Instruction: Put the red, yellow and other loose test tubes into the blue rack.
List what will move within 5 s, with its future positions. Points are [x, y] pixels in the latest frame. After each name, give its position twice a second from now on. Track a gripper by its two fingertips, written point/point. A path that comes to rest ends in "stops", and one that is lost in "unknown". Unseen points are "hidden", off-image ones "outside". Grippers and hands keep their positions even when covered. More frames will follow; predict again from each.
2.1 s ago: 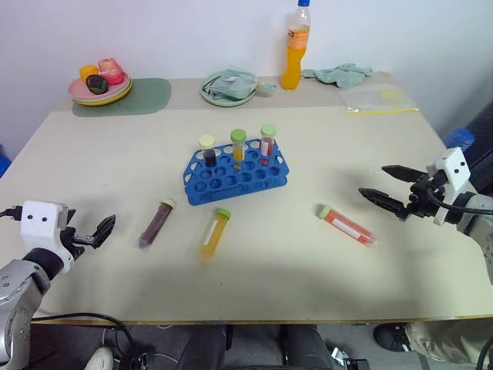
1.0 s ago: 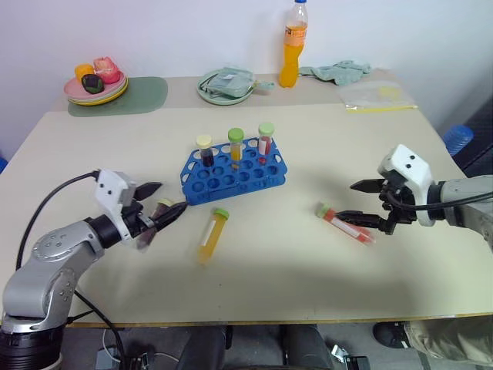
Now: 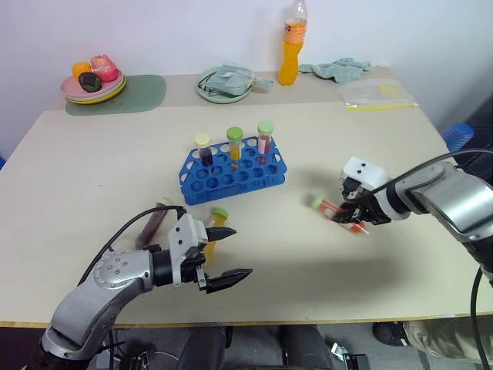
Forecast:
red test tube with green cap: [340, 216] [300, 178] [273, 152] [265, 150] [263, 156] [261, 161] [260, 161] [262, 161] [267, 160] stops
yellow test tube with green cap: [212, 235] [208, 236] [204, 236] [203, 237] [202, 237] [202, 237] [202, 237] [204, 236] [207, 235] [205, 216] [206, 185]
dark purple test tube with cream cap: [153, 224] hidden hidden hidden hidden hidden [141, 230] [143, 229] [147, 226] stops
left gripper: [237, 231]/[253, 270] [218, 212]/[238, 242] [204, 193]/[228, 217] [197, 197]/[221, 219] [193, 201]/[216, 223] [188, 205]/[211, 227] [172, 195]/[197, 213] [181, 205]/[204, 218] [202, 222]/[223, 234] [203, 208]/[222, 219] [201, 178]/[216, 187]
right gripper: [339, 207]/[331, 219] [301, 171]/[290, 180] [279, 149]/[265, 151] [273, 143]/[256, 146] [271, 143]/[252, 148] [270, 143]/[248, 151] [300, 145]/[271, 158] [306, 177]/[288, 205] [295, 197]/[285, 234] [294, 201]/[285, 237] [295, 204]/[284, 239]

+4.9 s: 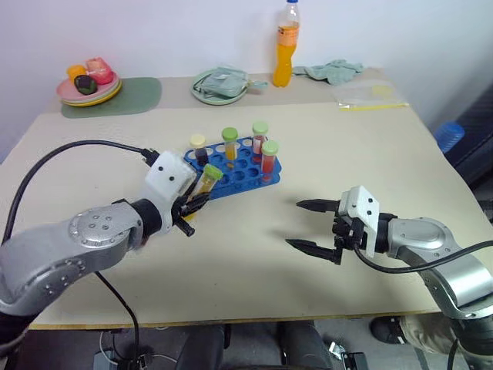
yellow test tube with green cap: [200, 192] [228, 159] [244, 153] [246, 151] [244, 158] [242, 168] [238, 168] [234, 168] [236, 168] stops
dark purple test tube with cream cap: [149, 226] [155, 223] [159, 224] [160, 224] [160, 224] [158, 225] [153, 226] [152, 215] [161, 182] [169, 148] [191, 141]
left gripper: [196, 184]/[211, 193] [222, 151]/[237, 159] [238, 146]/[253, 155] [241, 144]/[255, 152] [236, 146]/[256, 154] [204, 132]/[237, 142] [157, 140]/[189, 146] [150, 179]/[170, 183] [157, 161]/[174, 167] [163, 144]/[178, 151] [185, 143]/[200, 150]
right gripper: [296, 204]/[285, 240] [294, 203]/[279, 235] [293, 201]/[277, 232] [293, 200]/[277, 231] [292, 198]/[274, 228] [291, 196]/[272, 224] [290, 196]/[271, 224] [287, 196]/[269, 225] [285, 197]/[267, 227] stops

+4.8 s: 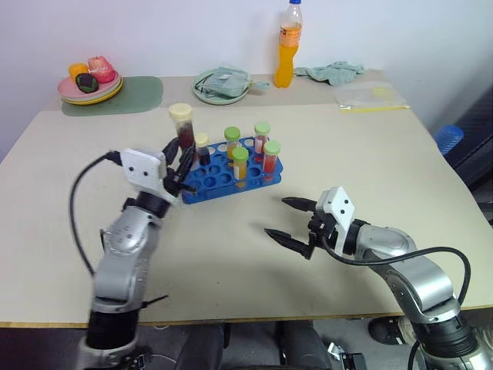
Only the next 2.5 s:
dark purple test tube with cream cap: [185, 135] [200, 150] [206, 157] [206, 164] [206, 171] [206, 173]
left gripper: [179, 136]/[194, 144] [193, 153]/[209, 158] [197, 159]/[213, 165] [175, 164]/[198, 173] [152, 169]/[182, 180] [118, 179]/[153, 190]
right gripper: [281, 200]/[263, 229] [283, 198]/[265, 227] [282, 197]/[264, 226] [300, 189]/[281, 218] [317, 181]/[298, 209] [353, 174]/[330, 200]

